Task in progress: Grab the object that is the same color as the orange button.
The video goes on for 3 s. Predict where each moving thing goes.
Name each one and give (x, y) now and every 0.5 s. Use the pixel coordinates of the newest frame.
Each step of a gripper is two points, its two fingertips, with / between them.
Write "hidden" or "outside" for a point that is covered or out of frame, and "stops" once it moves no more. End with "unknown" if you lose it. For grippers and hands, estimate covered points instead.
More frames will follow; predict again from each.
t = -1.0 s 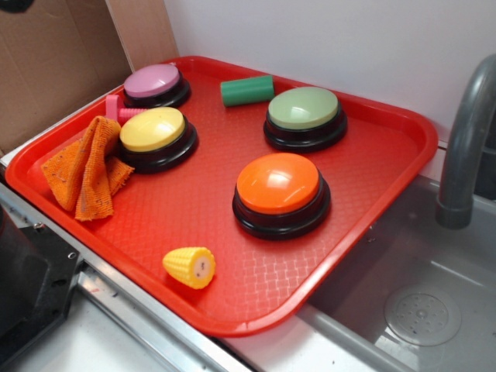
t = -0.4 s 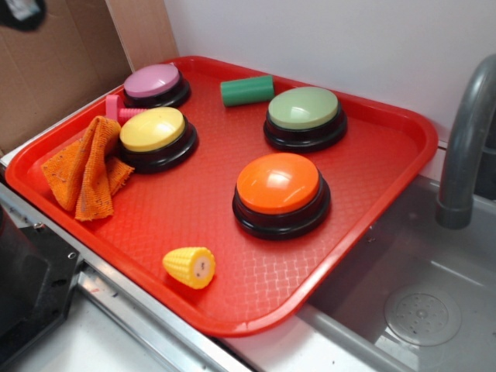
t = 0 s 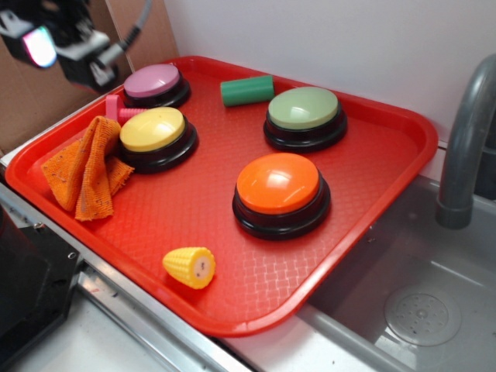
orange cloth: (88, 169) (88, 169) (88, 170) (85, 169) (89, 156) (101, 126) (114, 95)
robot's right gripper: (55, 70)/(105, 87) (56, 121)/(111, 136) (61, 142)/(114, 155) (69, 154)/(99, 160) (78, 153)/(91, 157) (80, 145)/(91, 148) (105, 47)/(115, 48)

